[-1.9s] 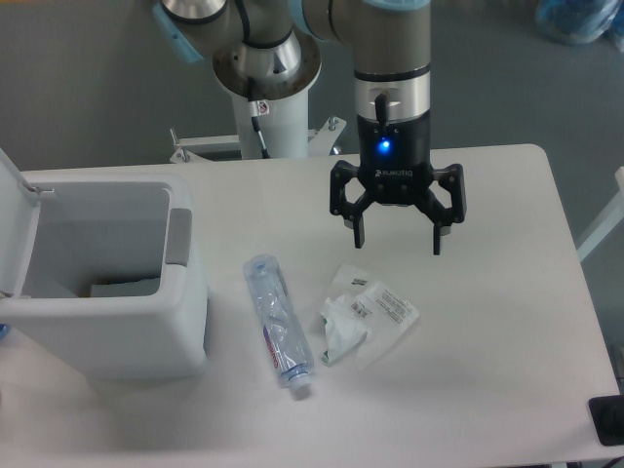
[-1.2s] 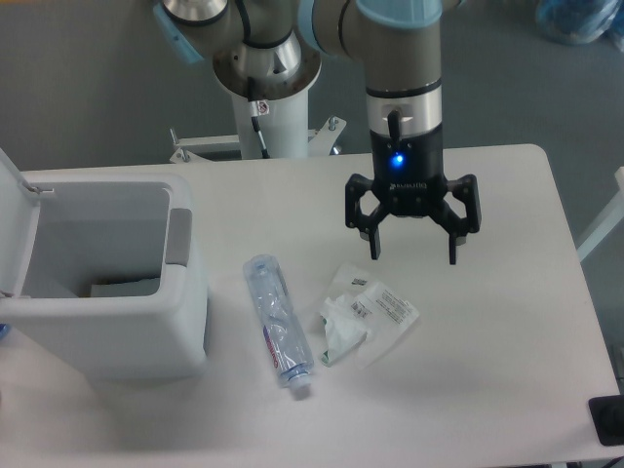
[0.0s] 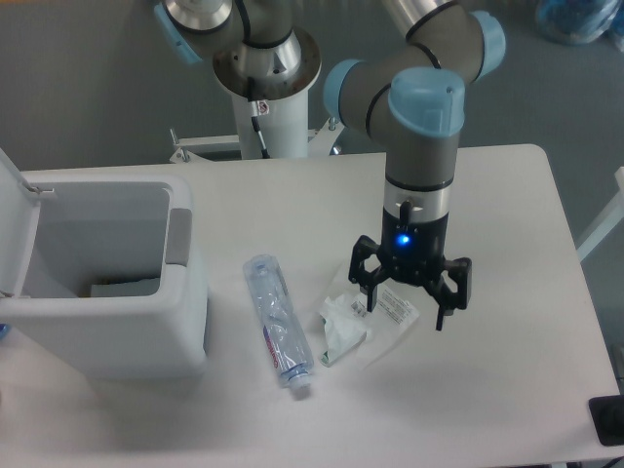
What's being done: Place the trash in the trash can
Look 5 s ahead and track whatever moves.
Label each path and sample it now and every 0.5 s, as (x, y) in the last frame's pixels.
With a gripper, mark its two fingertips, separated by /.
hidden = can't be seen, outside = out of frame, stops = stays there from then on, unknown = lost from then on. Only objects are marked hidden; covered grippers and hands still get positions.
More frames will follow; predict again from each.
white plastic wrapper: (367, 315) (367, 315) (367, 315) (367, 315) (367, 315) (367, 317) (369, 319) (371, 322) (375, 326) (392, 329) (388, 331)
gripper: (439, 324)/(375, 308) (396, 326)/(350, 297) (370, 331)/(329, 301) (360, 326)/(323, 292) (355, 329)/(319, 295) (354, 335)/(317, 303) (355, 339)/(318, 306) (344, 339)/(321, 318) (332, 329)/(332, 329) (352, 338)/(352, 338) (352, 343)/(352, 343)

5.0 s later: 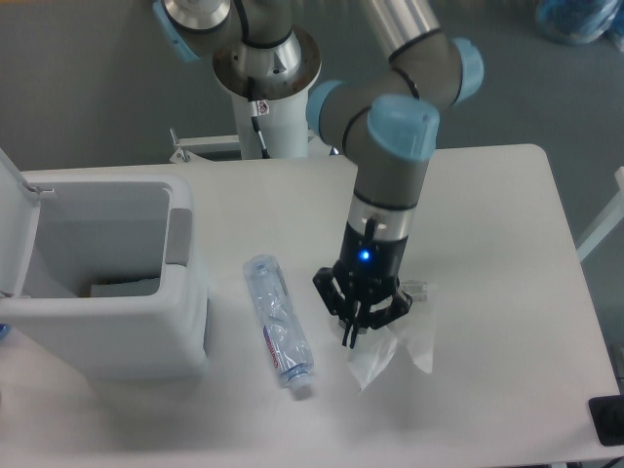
white plastic wrapper: (388, 331) (308, 282) (185, 227) (117, 218) (98, 243) (104, 246) (107, 245) (109, 246) (111, 249) (112, 252) (116, 267)
gripper: (352, 343)/(352, 343) (288, 293)/(288, 293) (147, 206)/(147, 206) (63, 193)/(63, 193) (50, 235)/(50, 235) (56, 245)/(56, 245) (65, 239)/(65, 239) (67, 239)/(67, 239) (73, 245)/(73, 245) (73, 245)/(67, 242) (101, 250)/(37, 216)

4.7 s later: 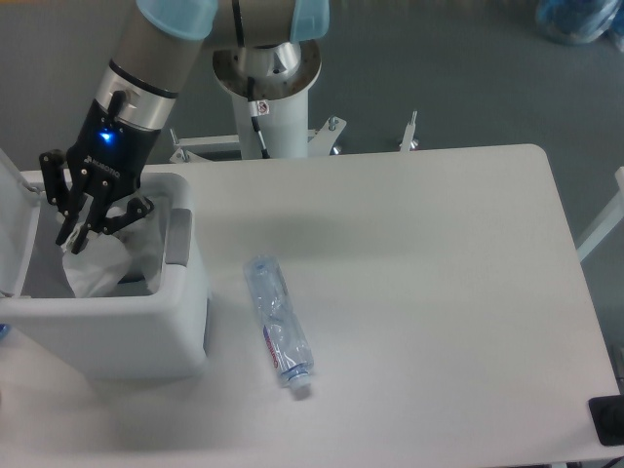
white plastic wrapper: (112, 253) (117, 275) (121, 290) stops
gripper: (78, 251)/(62, 242) (101, 241)/(33, 204) (233, 236)/(155, 214) (389, 264)/(325, 266) (402, 311)/(345, 325) (378, 349)/(325, 366) (362, 373)/(310, 389) (344, 387)/(292, 402) (335, 388)/(286, 401) (327, 390)/(288, 400) (315, 393)/(286, 400)

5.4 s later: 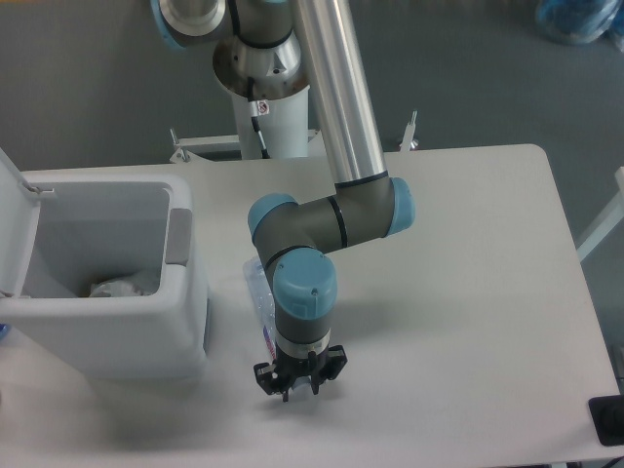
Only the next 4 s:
clear plastic bottle: (279, 324) (280, 324) (300, 318) (322, 302) (277, 278) (135, 247) (92, 258) (137, 269) (145, 277)
gripper: (314, 389)/(285, 396) (310, 389)/(289, 394) (315, 392)/(299, 396) (404, 376)/(383, 382) (326, 322)/(299, 323) (141, 302)/(111, 299) (49, 309)/(17, 303) (77, 300)/outside (261, 324)/(168, 315)

